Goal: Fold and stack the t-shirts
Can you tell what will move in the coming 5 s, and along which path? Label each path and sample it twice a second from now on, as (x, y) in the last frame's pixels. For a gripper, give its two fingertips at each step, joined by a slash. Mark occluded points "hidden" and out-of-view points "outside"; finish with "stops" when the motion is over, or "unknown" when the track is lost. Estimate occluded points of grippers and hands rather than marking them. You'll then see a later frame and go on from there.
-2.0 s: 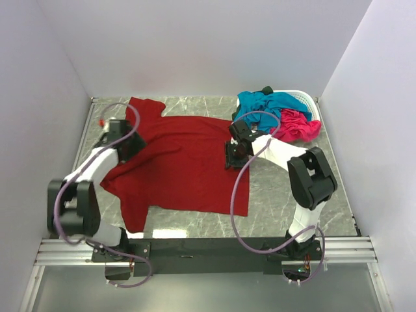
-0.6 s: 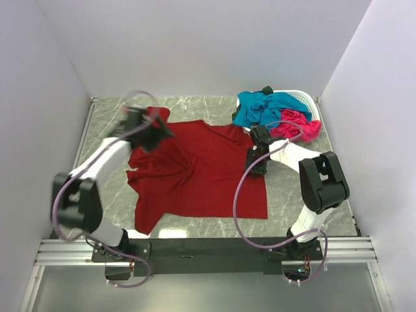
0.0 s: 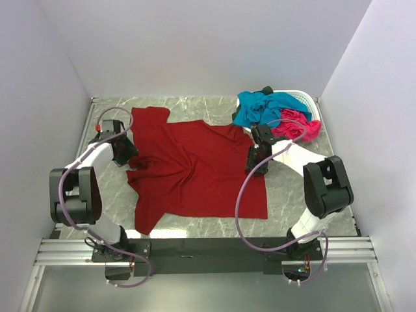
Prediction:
dark red t-shirt: (191, 167) (187, 167) (182, 168) (179, 167) (179, 167) (179, 162) (179, 156) (179, 149) stops
robot's left gripper: (128, 162)/(137, 155) (130, 164)/(134, 161) (118, 154)/(118, 154) (108, 142)/(117, 135) (133, 155)/(148, 147) (142, 157)/(155, 149) (147, 137)/(160, 129) (130, 136)/(144, 126) (122, 180)/(132, 170) (128, 185)/(135, 177) (129, 177)/(129, 177)
robot's right gripper: (246, 173)/(253, 174) (247, 174)/(254, 176) (247, 174)/(254, 176) (243, 170)/(250, 171) (232, 170)/(238, 170) (225, 160)/(231, 160) (223, 144)/(228, 145) (222, 142)/(229, 143) (218, 158)/(225, 158) (221, 161)/(228, 161) (223, 162)/(229, 162)

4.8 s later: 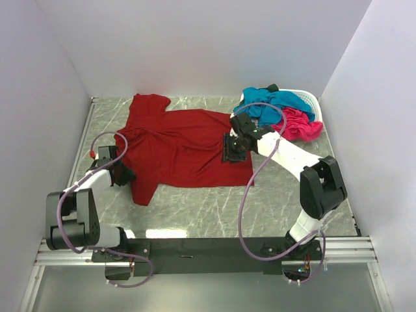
robot's left gripper: (131, 178)/(133, 176) (108, 163)/(111, 161) (102, 179)/(109, 172) (111, 185)/(117, 178) (122, 186)/(122, 185) (123, 179)/(123, 179) (123, 173)/(123, 173) (124, 172)/(124, 172) (123, 171)/(123, 171) (123, 171)/(123, 171) (127, 169)/(127, 169)
robot's right gripper: (222, 162)/(229, 162) (223, 162)/(230, 162) (224, 166)/(231, 166) (225, 174)/(232, 174) (229, 176)/(236, 177) (235, 188)/(242, 189) (232, 193)/(240, 194) (233, 194)/(241, 195) (236, 197)/(246, 198) (241, 202)/(251, 203) (242, 202)/(246, 202)

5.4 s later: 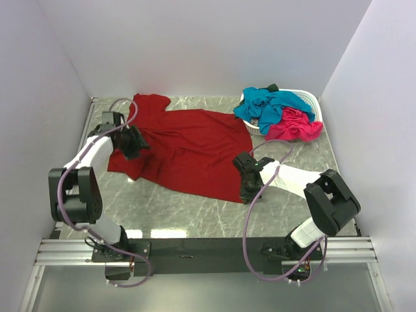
dark red t-shirt: (183, 149) (183, 149) (184, 149) (184, 149) (183, 149) (182, 151) (184, 154) (184, 155) (181, 157) (177, 160) (178, 154)
robot's left gripper: (141, 155)/(150, 149) (131, 178)/(141, 170) (133, 180)/(142, 172) (135, 177)/(138, 174) (131, 176)/(131, 176) (116, 168)/(116, 168) (119, 182)/(119, 182) (125, 184)/(125, 184) (118, 193)/(118, 193) (122, 195)/(122, 195) (123, 166)/(123, 166)
robot's right gripper: (246, 202)/(246, 202) (246, 202)/(246, 202) (246, 202)/(246, 202) (246, 202)/(246, 202) (246, 202)/(246, 202) (255, 203)/(255, 203) (261, 207)/(261, 207) (260, 207)/(260, 207) (258, 207)/(258, 207) (258, 207)/(258, 207) (255, 181)/(255, 181)

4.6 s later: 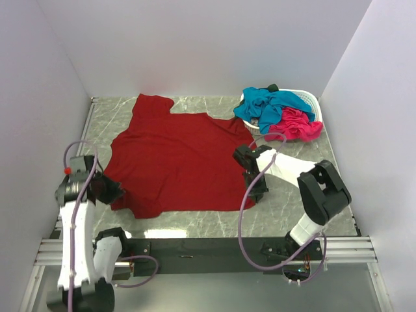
dark red t-shirt: (177, 161) (179, 152) (180, 147) (180, 145) (180, 144) (180, 144) (180, 144) (180, 145) (179, 146) (175, 149) (169, 154)
robot's left gripper: (124, 192)/(124, 192) (123, 157)/(123, 157) (125, 134)/(125, 134) (126, 131)/(126, 131) (124, 131)/(124, 131) (116, 133)/(128, 122) (124, 164)/(136, 150) (124, 174)/(135, 159) (119, 173)/(129, 157) (111, 177)/(121, 161) (96, 184)/(107, 166)
robot's right gripper: (256, 202)/(256, 202) (256, 175)/(256, 175) (254, 165)/(254, 165) (256, 163)/(256, 163) (257, 160)/(257, 160) (254, 153)/(264, 153) (254, 165)/(265, 166) (253, 174)/(263, 175) (256, 178)/(256, 178) (248, 188)/(248, 188) (242, 196)/(242, 196)

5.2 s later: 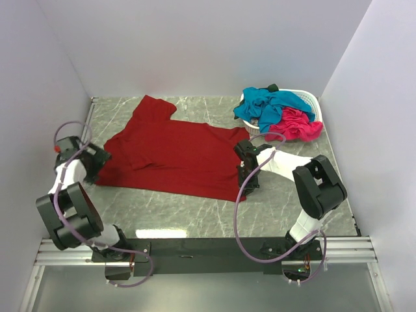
dark red t-shirt: (169, 154) (168, 154) (164, 158) (163, 160) stops
robot's left gripper: (100, 176)/(112, 159) (118, 169)/(130, 154) (107, 174)/(116, 157) (103, 177)/(113, 160) (114, 172)/(128, 158) (120, 177)/(134, 165) (123, 178)/(135, 169) (123, 176)/(132, 170) (126, 173)/(129, 171) (119, 173)/(125, 169) (122, 176)/(126, 173)
robot's right gripper: (242, 196)/(242, 196) (242, 197)/(242, 197) (239, 201)/(239, 201) (233, 206)/(239, 206) (237, 190)/(246, 190) (232, 171)/(240, 172) (234, 177)/(241, 178) stops

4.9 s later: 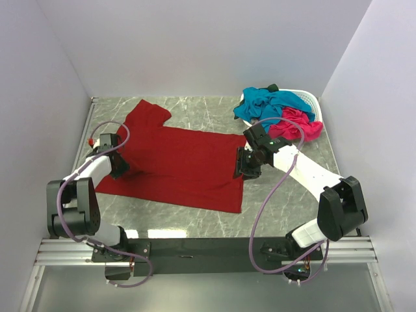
dark red t-shirt: (164, 162) (164, 162) (163, 162) (162, 162) (161, 162) (160, 162) (157, 164) (153, 169) (150, 177) (151, 181) (152, 182)
robot's left gripper: (121, 175)/(125, 171) (125, 175)/(125, 175) (129, 153)/(129, 153) (143, 148)/(143, 148) (138, 150)/(153, 142) (135, 159)/(149, 149) (128, 161)/(141, 148) (125, 166)/(138, 153) (121, 173)/(135, 160) (113, 169)/(129, 156) (127, 136)/(143, 124)
robot's right gripper: (234, 177)/(242, 178) (234, 177)/(242, 178) (234, 178)/(242, 179) (233, 179)/(241, 180) (234, 179)/(241, 180) (229, 171)/(236, 172) (226, 181)/(233, 180) (221, 189)/(228, 188) (219, 199)/(226, 198) (222, 191)/(229, 190) (235, 155)/(243, 155)

